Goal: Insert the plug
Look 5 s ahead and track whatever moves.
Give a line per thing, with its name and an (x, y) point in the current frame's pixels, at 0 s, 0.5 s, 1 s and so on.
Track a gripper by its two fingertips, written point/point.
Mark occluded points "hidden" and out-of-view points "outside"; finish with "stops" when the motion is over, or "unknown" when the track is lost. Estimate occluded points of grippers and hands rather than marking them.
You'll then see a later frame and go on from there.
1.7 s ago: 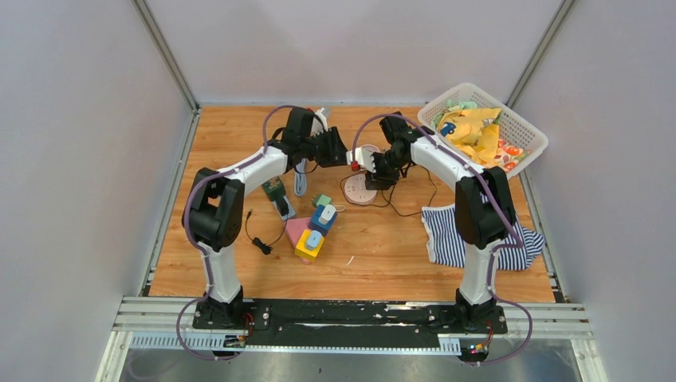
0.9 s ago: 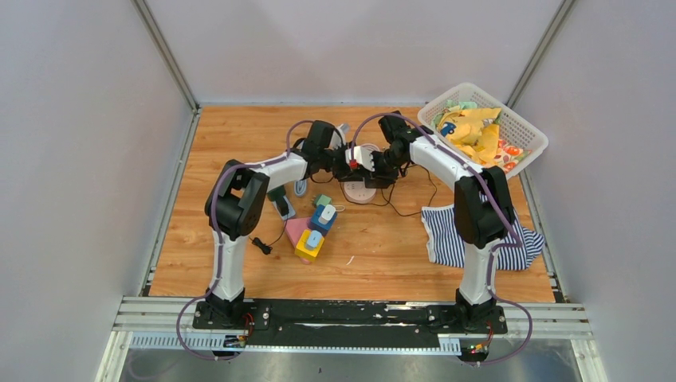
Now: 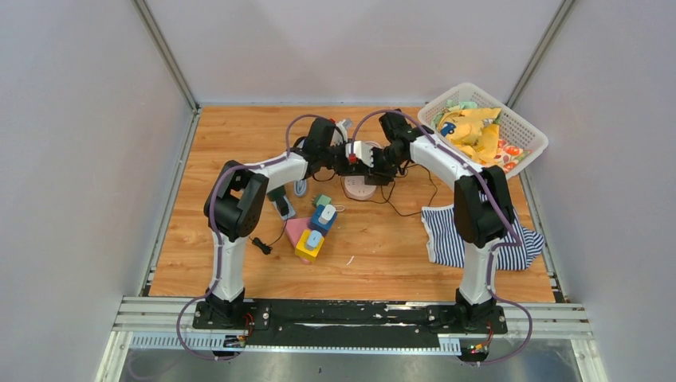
small green plug: (322, 201) (322, 201) (322, 201) (322, 201) (322, 201) (322, 201) (322, 201) (322, 201) (322, 201) (322, 201) (333, 176)
robot's left gripper: (365, 174)/(368, 173) (364, 171)/(367, 171) (360, 170)/(362, 170) (362, 170)/(363, 170) (364, 168)/(364, 168) (358, 168)/(362, 167) (329, 162)/(342, 162) (306, 191)/(322, 195) (319, 195)/(332, 199) (322, 195)/(333, 198) (335, 168)/(346, 167)
robot's right gripper: (375, 180)/(374, 172) (373, 179)/(373, 170) (369, 177)/(370, 169) (370, 178)/(371, 170) (371, 178)/(372, 170) (371, 173)/(373, 158) (367, 166)/(377, 139) (368, 158)/(387, 135) (374, 149)/(399, 132) (375, 147)/(401, 132) (370, 148)/(390, 141)

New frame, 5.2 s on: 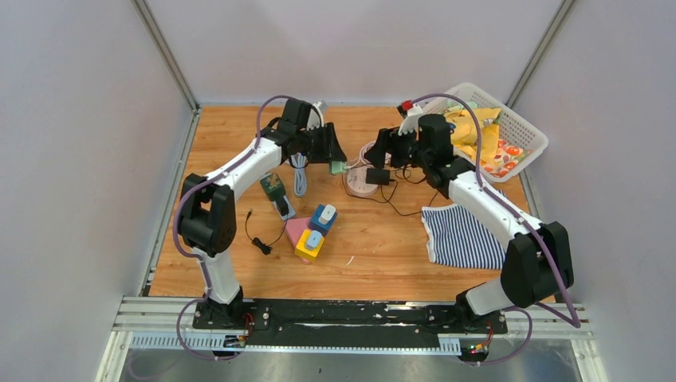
robot's left gripper: (336, 161)/(346, 158) (343, 151)/(352, 146) (340, 150)/(349, 145) (343, 151)/(352, 146) (336, 157)/(349, 152) (298, 147)/(325, 143) (276, 172)/(304, 172) (272, 179)/(301, 183) stops
robot's right gripper: (365, 154)/(384, 149) (343, 159)/(357, 155) (339, 157)/(353, 153) (340, 158)/(353, 155) (342, 162)/(347, 160) (346, 165)/(352, 164) (354, 161)/(360, 160) (353, 172)/(360, 171) stops

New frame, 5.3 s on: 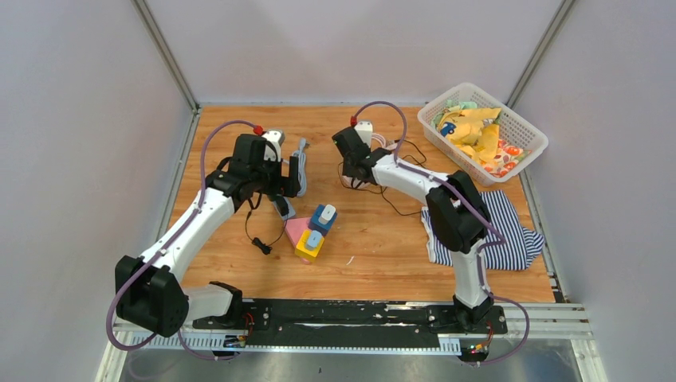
round pink power socket: (356, 174) (355, 164) (362, 169) (369, 180) (375, 190) stops
robot's left gripper: (270, 182)/(299, 186) (274, 180)/(302, 182) (309, 156)/(324, 153) (330, 165)/(341, 162) (330, 166)/(340, 163) (329, 172)/(340, 169) (329, 173)/(340, 170) (328, 174)/(340, 171) (328, 174)/(340, 171) (327, 173)/(339, 170) (321, 162)/(336, 160)
robot's right gripper: (350, 171)/(357, 172) (349, 162)/(356, 161) (359, 169)/(364, 166) (366, 180)/(371, 176) (374, 188)/(379, 183) (370, 186)/(374, 182) (373, 188)/(377, 183) (373, 191)/(378, 186) (373, 190)/(377, 186) (372, 191)/(376, 187) (356, 180)/(377, 162)

